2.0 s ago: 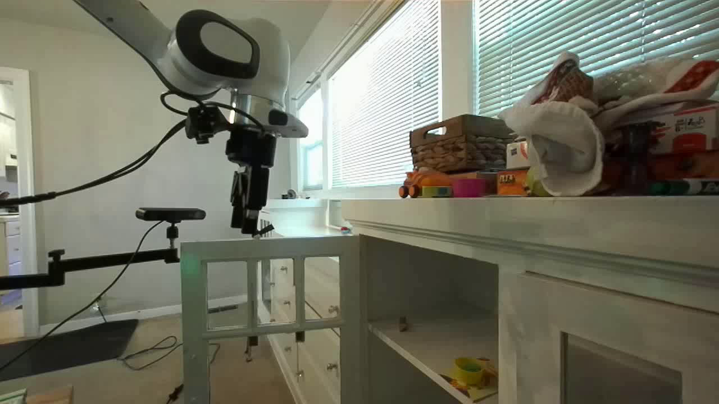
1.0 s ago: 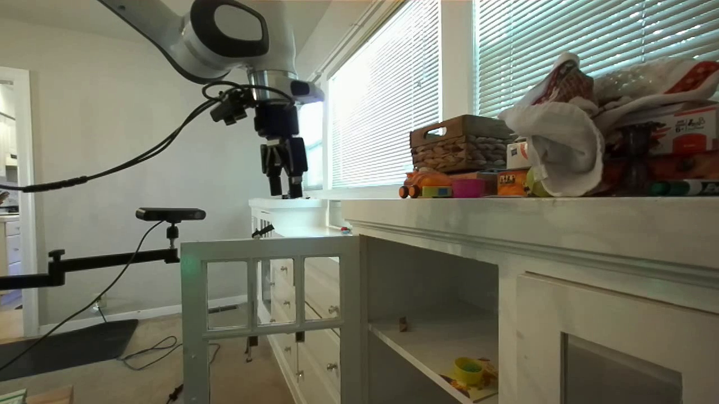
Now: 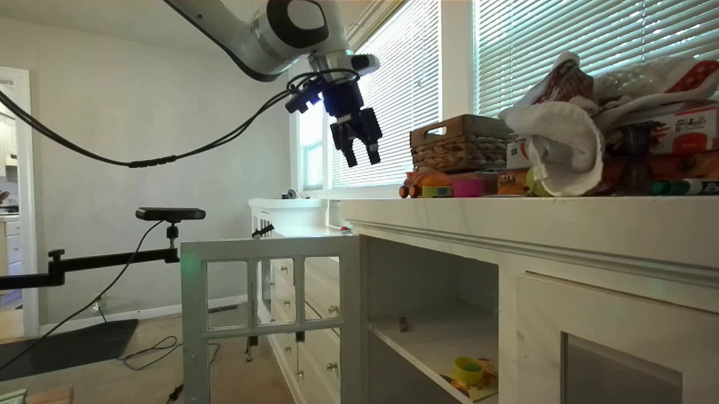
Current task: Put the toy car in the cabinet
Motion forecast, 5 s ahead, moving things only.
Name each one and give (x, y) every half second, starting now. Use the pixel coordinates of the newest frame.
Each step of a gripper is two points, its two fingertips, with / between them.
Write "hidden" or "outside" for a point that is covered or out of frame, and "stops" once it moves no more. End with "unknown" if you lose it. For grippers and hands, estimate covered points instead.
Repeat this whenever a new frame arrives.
gripper: (376, 163)/(355, 167) (385, 156)/(359, 162) (408, 142)/(372, 152) (427, 149)/(389, 161) (431, 149)/(393, 161) (432, 152)/(394, 164) (433, 159)/(396, 169) (434, 165)/(400, 175) (433, 170)/(401, 180) (436, 171)/(405, 180) (437, 172)/(407, 181)

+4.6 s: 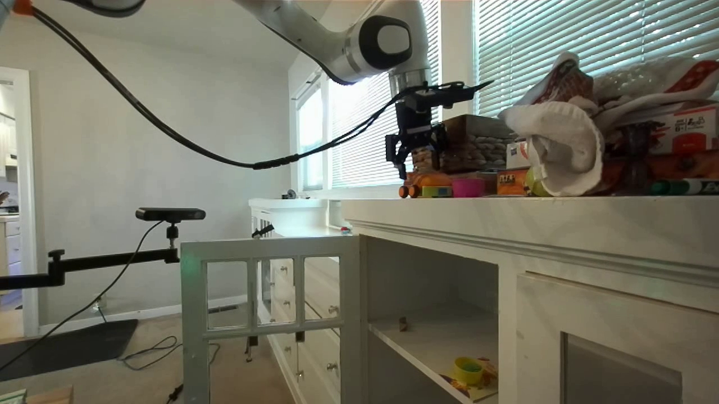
orange and green toy car: (426, 184) (426, 184) (426, 184) (426, 184) (428, 185) (428, 185) (427, 184) (426, 184) (410, 181) (393, 179) (378, 210)
gripper: (436, 171)/(405, 180) (437, 173)/(407, 181) (437, 173)/(410, 180) (434, 173)/(413, 179) (430, 176)/(415, 180) (419, 177)/(415, 178) (418, 178)/(415, 179) (418, 178)/(414, 178) (408, 173)/(404, 173) (383, 171)/(379, 171) (354, 190)/(349, 191)

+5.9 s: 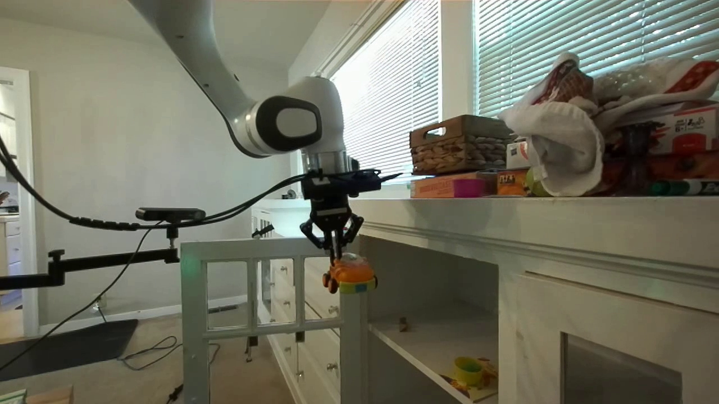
orange and green toy car: (351, 274) (358, 303) (361, 330) (368, 347) (374, 361) (376, 359) (382, 352) (395, 354) (412, 349) (419, 347) (426, 345)
gripper: (339, 262)/(335, 263) (346, 290)/(342, 292) (348, 315)/(343, 316) (350, 337)/(345, 338) (362, 345)/(357, 346) (363, 344)/(358, 345) (369, 338)/(364, 339) (381, 340)/(377, 342) (397, 336)/(393, 337) (405, 333)/(401, 335) (409, 333)/(406, 335)

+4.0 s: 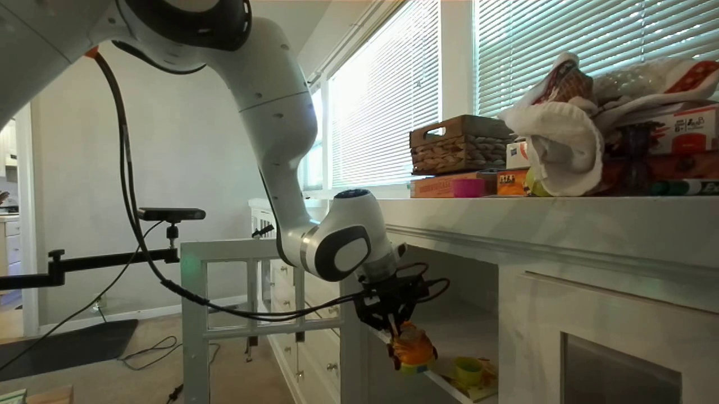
orange and green toy car: (412, 349) (419, 347) (426, 345) (428, 341) (431, 339) (434, 340) (439, 345) stops
gripper: (397, 336)/(393, 337) (405, 333)/(401, 335) (409, 333)/(406, 335) (412, 330)/(409, 332) (415, 328)/(411, 330) (417, 327)/(414, 329) (425, 326)/(415, 332) (431, 316)/(406, 331) (418, 318)/(388, 333) (399, 319)/(363, 329) (385, 313)/(348, 321)

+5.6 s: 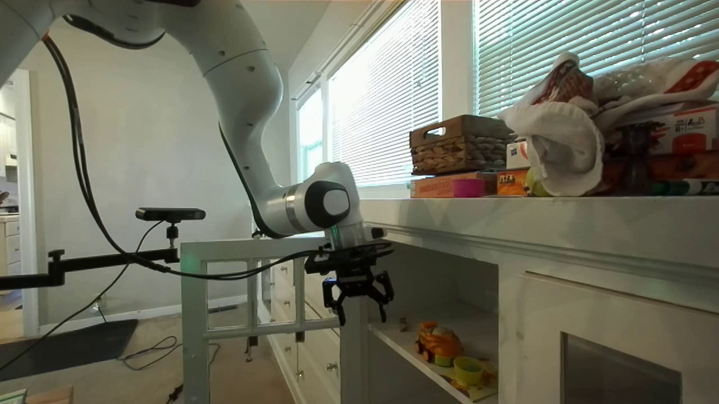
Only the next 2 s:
gripper: (383, 320)/(345, 324) (361, 309)/(326, 310) (353, 290)/(320, 288) (354, 279)/(322, 276) (355, 265)/(325, 263)

